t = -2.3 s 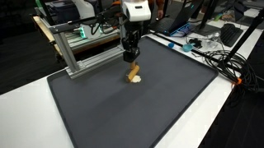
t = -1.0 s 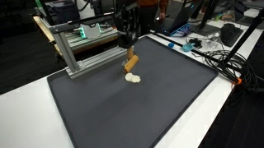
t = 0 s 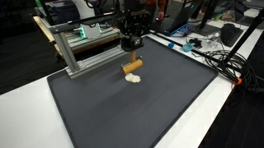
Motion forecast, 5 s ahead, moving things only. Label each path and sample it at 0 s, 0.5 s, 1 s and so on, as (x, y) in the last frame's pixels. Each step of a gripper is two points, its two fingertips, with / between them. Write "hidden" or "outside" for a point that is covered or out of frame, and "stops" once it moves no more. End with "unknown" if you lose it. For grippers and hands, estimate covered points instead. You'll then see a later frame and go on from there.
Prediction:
wooden dough roller: (132, 62) (131, 63) (129, 59) (132, 60) (132, 62) (136, 68) (134, 69) (132, 68) (130, 68) (132, 68) (133, 69)
gripper: (129, 43)/(137, 40) (126, 45)/(135, 42) (124, 42)/(134, 42) (127, 42)/(136, 43) (128, 44)/(137, 46) (131, 51)/(140, 53) (131, 55)/(139, 58) (134, 53)/(142, 55) (125, 52)/(134, 54) (125, 53)/(134, 54) (128, 54)/(137, 55)

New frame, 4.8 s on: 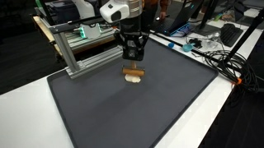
wooden dough roller: (133, 68) (134, 70) (133, 71) (133, 73) (133, 73) (131, 75) (131, 76) (131, 76) (130, 78) (127, 82) (123, 87)
gripper: (127, 53)/(137, 54) (129, 57)/(138, 58) (127, 59)/(136, 61) (127, 60)/(136, 63) (126, 63)/(134, 66) (123, 65)/(132, 68) (123, 66)/(132, 70) (124, 66)/(132, 70) (123, 66)/(131, 71) (120, 69)/(129, 74) (115, 74)/(124, 79)

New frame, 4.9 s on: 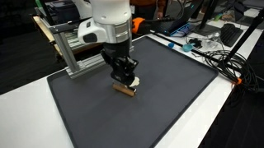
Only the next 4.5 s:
wooden dough roller: (124, 87) (115, 86) (123, 52) (121, 39) (121, 32) (122, 24) (121, 19) (119, 24) (117, 27) (115, 29)
gripper: (116, 73)/(124, 78) (103, 64)/(115, 66) (109, 24)/(122, 21) (106, 10)/(118, 6) (116, 5)/(126, 2) outside outside (113, 1)/outside (110, 4)/(117, 3) (107, 7)/(115, 4)

